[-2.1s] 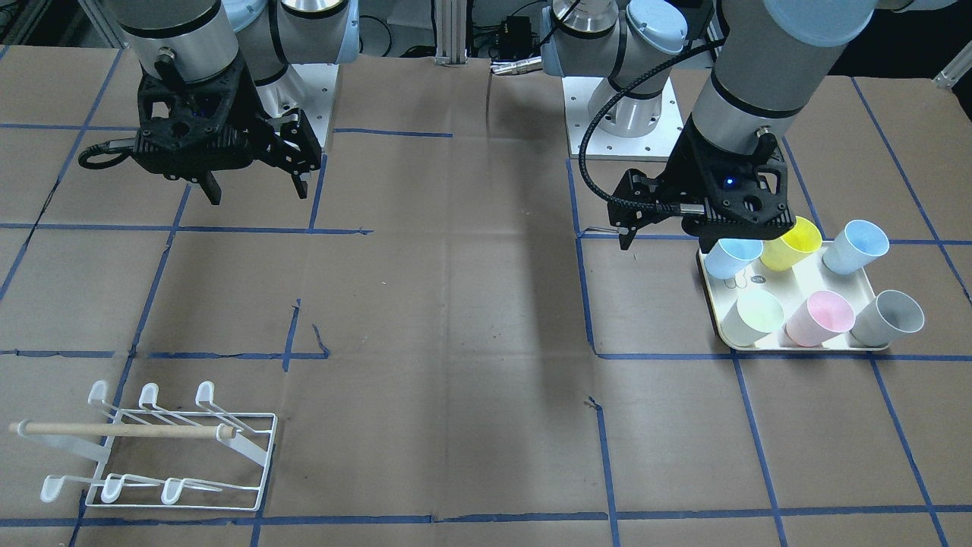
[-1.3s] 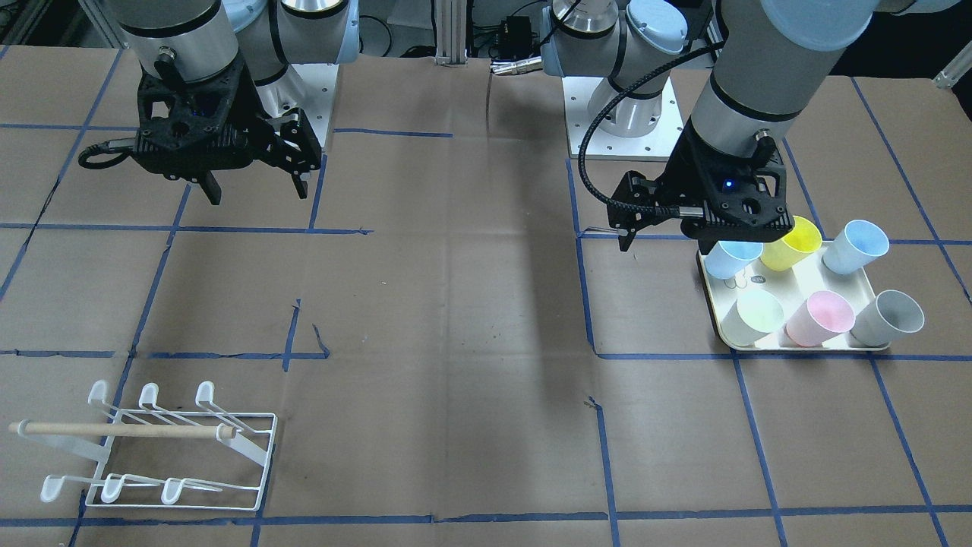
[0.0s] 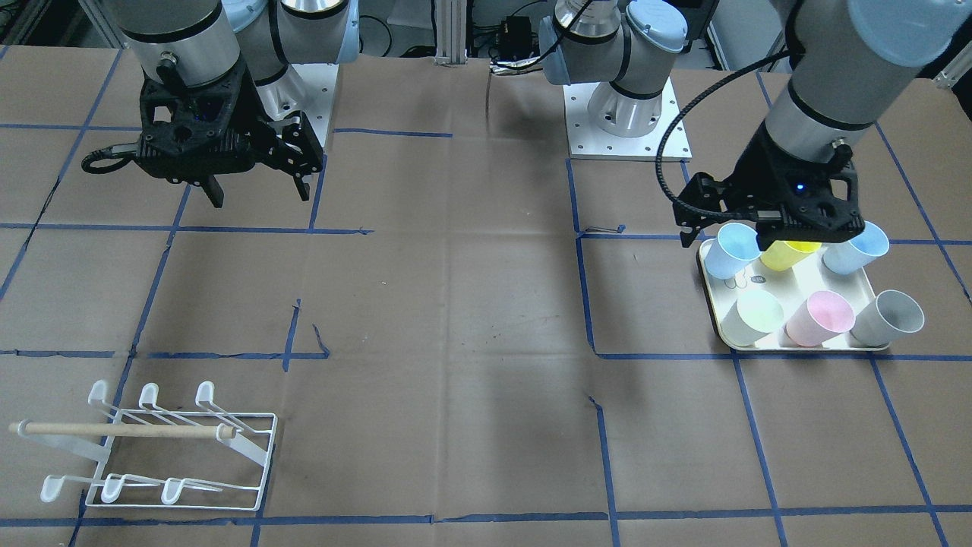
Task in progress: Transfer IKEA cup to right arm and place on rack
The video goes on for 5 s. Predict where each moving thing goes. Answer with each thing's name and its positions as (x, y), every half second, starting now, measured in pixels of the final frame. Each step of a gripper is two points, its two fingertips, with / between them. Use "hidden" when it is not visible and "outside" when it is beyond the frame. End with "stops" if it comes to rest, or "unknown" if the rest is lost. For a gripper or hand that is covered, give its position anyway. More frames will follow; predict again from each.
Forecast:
white plastic cup: (752, 318) (752, 318) (752, 318) (752, 318) (752, 318) (752, 318) (763, 317) (775, 317) (785, 317) (784, 326) (783, 335)
robot's left gripper: (751, 246)/(681, 243) (811, 246)/(748, 245) (798, 261)/(739, 259) (779, 277)/(725, 276) (771, 296)/(719, 295) (767, 305)/(716, 303) (760, 309)/(720, 308) (742, 312)/(740, 312) (770, 302)/(768, 302) (810, 270)/(808, 270) (782, 306)/(780, 306)
robot's right gripper: (304, 196)/(226, 202) (304, 196)/(226, 202) (304, 197)/(226, 203) (304, 196)/(226, 202) (304, 197)/(226, 203) (304, 197)/(226, 203) (304, 197)/(226, 203) (304, 198)/(226, 204) (304, 197)/(226, 203) (305, 203)/(226, 210) (358, 215)/(287, 224)

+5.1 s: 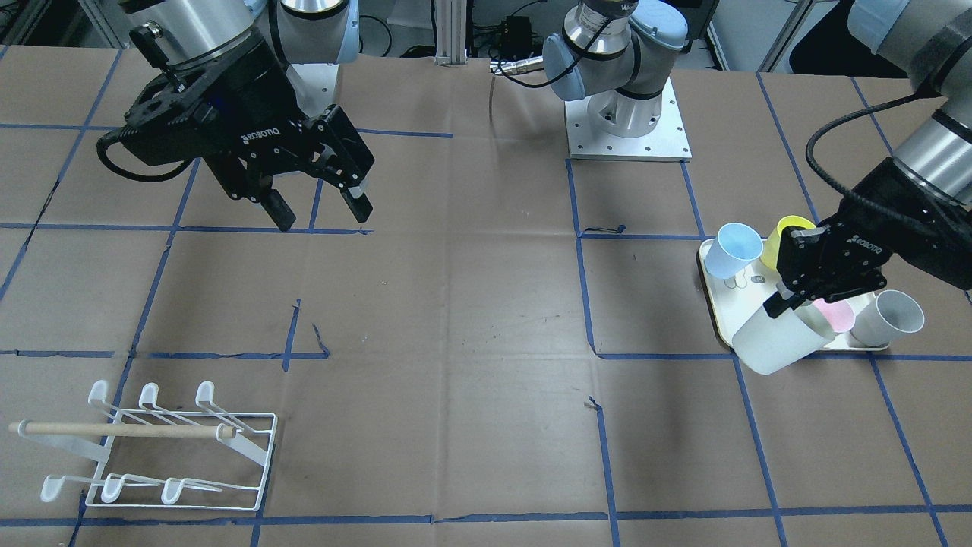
white plastic cup: (782, 337) (690, 337) (597, 337) (509, 337) (489, 327) (469, 318) (451, 310) stops
robot's left gripper: (765, 317)/(764, 316) (669, 336)/(667, 335) (590, 319)/(588, 317) (506, 304)/(505, 302) (470, 289)/(469, 288) (454, 282)/(453, 280) stops
robot's right gripper: (368, 219)/(301, 227) (390, 239)/(352, 246) (392, 225)/(381, 241) (374, 241)/(371, 251) (372, 265)/(377, 264) (385, 285)/(388, 281) (415, 299)/(414, 293) (427, 314)/(423, 307) (431, 324)/(426, 316) (437, 326)/(432, 317) (445, 327)/(440, 320)

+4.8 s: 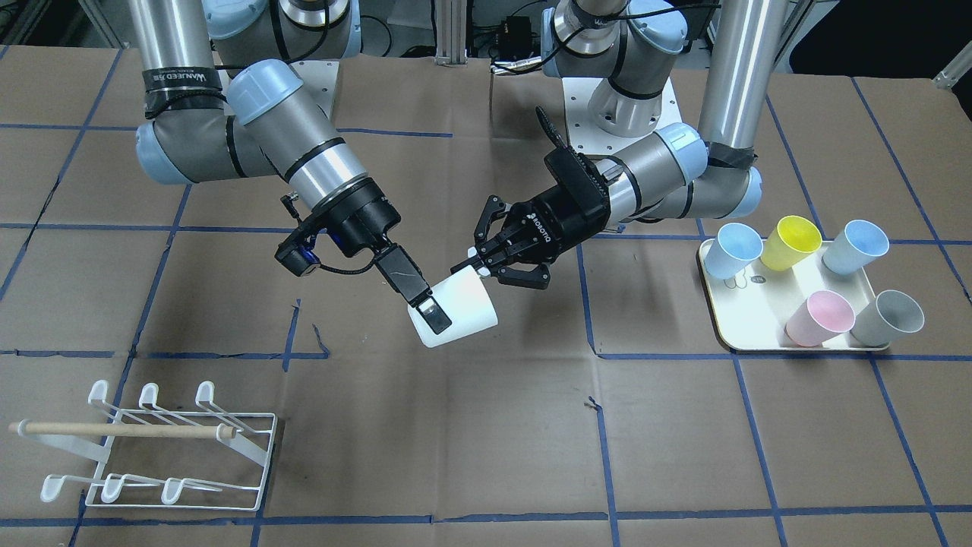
white plastic cup: (454, 310) (457, 307) (457, 307) (439, 316) (420, 326) (345, 351) (264, 378) (193, 411) (155, 465) (127, 509) (146, 504)
robot's left gripper: (453, 279)/(452, 277) (457, 286)/(453, 279) (477, 307)/(448, 261) (522, 320)/(478, 261) (610, 355)/(555, 299) (681, 437)/(614, 394) (692, 462)/(615, 441) (689, 360)/(613, 349) (687, 266)/(614, 255) (697, 238)/(627, 233) (734, 193)/(672, 193)
robot's right gripper: (442, 326)/(437, 319) (447, 325)/(442, 320) (447, 325)/(442, 320) (446, 326)/(441, 320) (421, 340)/(416, 335) (327, 368)/(315, 371) (250, 388)/(211, 398) (180, 427)/(115, 441) (155, 495)/(85, 510) (151, 514)/(84, 528) (176, 498)/(114, 510)

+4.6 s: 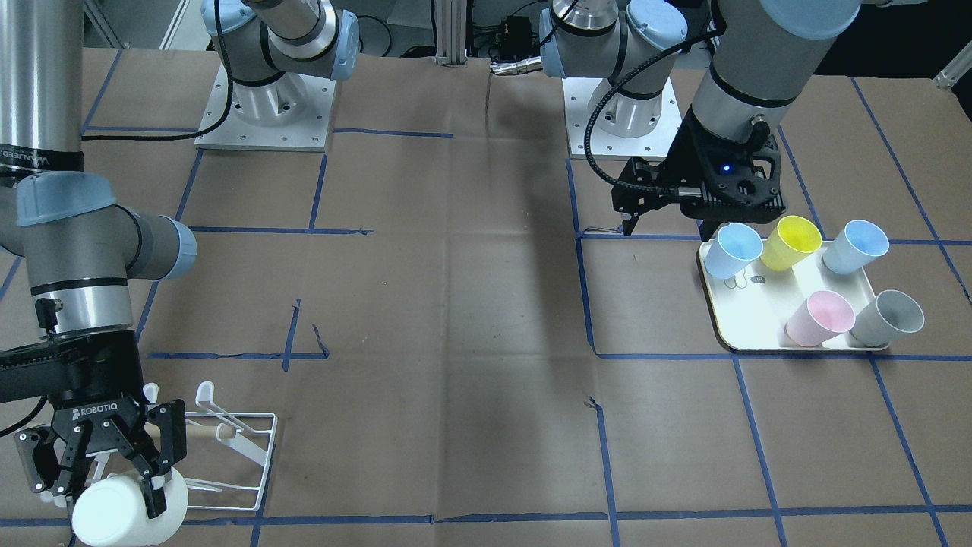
white plastic cup: (129, 509) (148, 504) (167, 499) (185, 494) stops
light blue plastic cup: (732, 251) (732, 251) (732, 251) (732, 251) (732, 251) (732, 251) (732, 251) (732, 251) (745, 251) (759, 252) (762, 263)
robot's left gripper: (702, 234)/(633, 229) (736, 188)/(675, 189) (749, 165)/(696, 165) (769, 183)/(715, 181) (766, 216)/(715, 212) (752, 239)/(704, 236) (744, 235)/(696, 232) (733, 236)/(700, 234) (718, 236)/(717, 236) (751, 237)/(750, 237) (798, 205)/(797, 205)
robot's right gripper: (154, 512)/(88, 526) (178, 497)/(116, 509) (193, 485)/(112, 501) (187, 478)/(101, 496) (202, 446)/(108, 469) (276, 400)/(203, 424) (355, 356)/(309, 378) (372, 341)/(353, 359) (375, 336)/(366, 352) stops

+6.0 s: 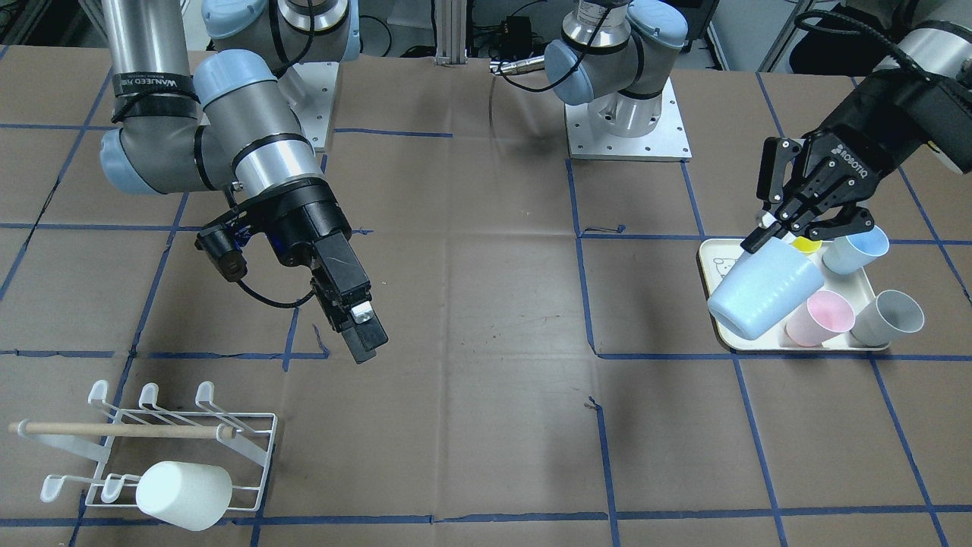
light blue plastic cup: (765, 287) (685, 320) (604, 352) (560, 357) (536, 347) (517, 339) (507, 336) stops
robot's left gripper: (748, 255)/(746, 254) (672, 286)/(670, 284) (592, 331)/(591, 329) (531, 315)/(530, 313) (520, 310)/(519, 309) (512, 309)/(511, 307) (502, 306)/(501, 304) stops
robot's right gripper: (376, 346)/(367, 358) (380, 347)/(372, 358) (392, 343)/(389, 350) (393, 343)/(391, 350) (394, 348)/(392, 352) (422, 343)/(419, 342) (448, 338)/(446, 336) (459, 342)/(456, 338) (477, 347)/(471, 343) (483, 353)/(477, 349) (492, 356)/(483, 352)

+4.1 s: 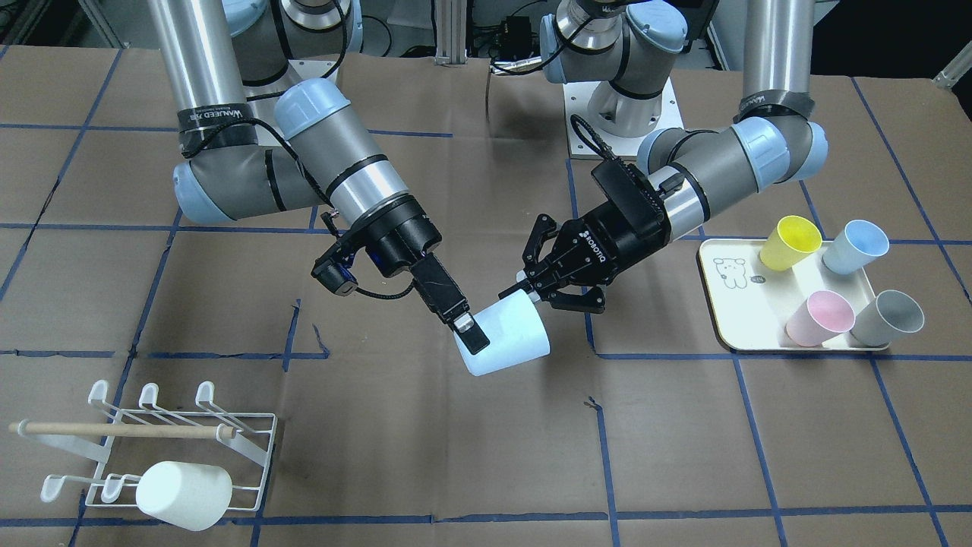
light blue plastic cup: (503, 334) (503, 334) (503, 333) (504, 333) (504, 333) (503, 333) (468, 346) (384, 379) (291, 412) (107, 457) (72, 471)
robot's left gripper: (502, 305)/(501, 303) (502, 304)/(501, 302) (502, 303)/(501, 301) (503, 303)/(501, 301) (507, 310)/(497, 293) (519, 318)/(495, 279) (613, 340)/(561, 278) (720, 379)/(647, 331) (766, 408)/(680, 375) (735, 331)/(658, 323) (715, 237)/(641, 235)
robot's right gripper: (479, 348)/(473, 344) (486, 354)/(479, 350) (492, 357)/(484, 352) (496, 362)/(489, 358) (497, 362)/(490, 359) (497, 362)/(490, 359) (467, 378)/(463, 374) (376, 410)/(367, 414) (275, 440)/(237, 453) (102, 479)/(38, 483) (12, 496)/outside

